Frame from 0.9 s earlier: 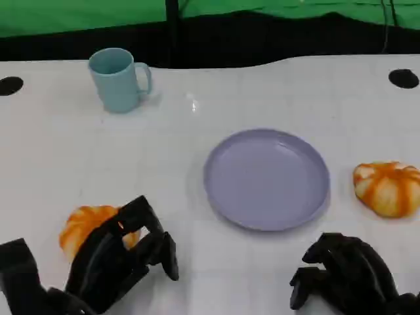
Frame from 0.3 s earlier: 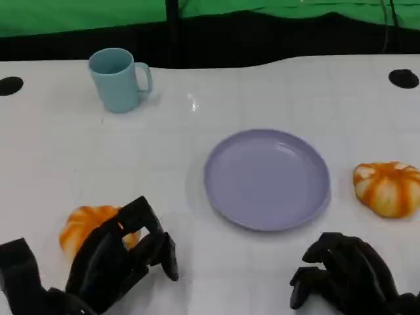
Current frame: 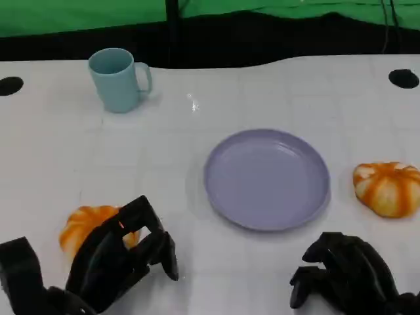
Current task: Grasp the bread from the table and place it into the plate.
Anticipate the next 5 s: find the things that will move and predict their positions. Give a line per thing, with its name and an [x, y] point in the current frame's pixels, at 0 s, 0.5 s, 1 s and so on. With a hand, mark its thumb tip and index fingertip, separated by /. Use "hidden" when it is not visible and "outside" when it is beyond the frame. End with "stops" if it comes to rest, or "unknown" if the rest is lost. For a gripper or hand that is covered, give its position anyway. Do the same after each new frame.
orange-striped bread bun: [100, 238] [100, 238] [100, 238] [100, 238] [100, 237] [102, 229] [105, 221] [114, 211] [132, 189] [166, 166] [217, 153]
left robot hand: [164, 236]/[176, 279] [158, 235]/[171, 233] [151, 239]/[164, 177] [106, 253]/[134, 180] [89, 258]/[121, 194] [99, 250]/[121, 197] [104, 244]/[120, 195] [119, 235]/[125, 185] [149, 213]/[142, 162] [187, 190]/[179, 138] [233, 177]/[234, 126]

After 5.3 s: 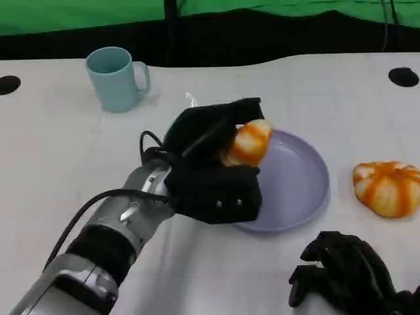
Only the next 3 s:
orange-striped bread bun: [245, 146] [258, 161] [261, 170] [256, 176] [252, 182] stops
left robot hand: [258, 171]/[263, 119] [266, 183]/[277, 137] [264, 191]/[279, 140] [255, 195]/[273, 132] [246, 199]/[267, 125] [219, 205]/[240, 166] [179, 214]/[200, 239]

